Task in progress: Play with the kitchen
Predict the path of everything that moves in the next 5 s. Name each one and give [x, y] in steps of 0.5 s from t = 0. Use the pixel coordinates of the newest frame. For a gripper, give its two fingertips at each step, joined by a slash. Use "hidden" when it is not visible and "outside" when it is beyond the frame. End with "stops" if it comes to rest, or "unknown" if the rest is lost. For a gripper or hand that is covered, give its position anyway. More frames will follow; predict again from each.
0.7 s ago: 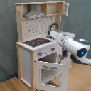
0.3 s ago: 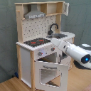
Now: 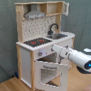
gripper: [54, 46]/[60, 48] [54, 56]/[60, 57] [54, 61]/[59, 62] [54, 63]/[59, 66] [55, 66]/[59, 69] [55, 67]/[59, 71] [56, 67]/[58, 72] [56, 67]/[59, 73] [58, 66]/[60, 74] [61, 64]/[62, 72] [64, 61]/[64, 69]

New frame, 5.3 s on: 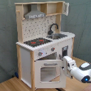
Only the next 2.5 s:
white oven door with window: [51, 74] [50, 73] [49, 72] [47, 71] [46, 70] [46, 70]
gripper: [62, 60]/[62, 67] [59, 58]/[60, 65] [56, 56]/[58, 62] [54, 55]/[55, 61] [51, 53]/[53, 59] [52, 56]/[54, 61]

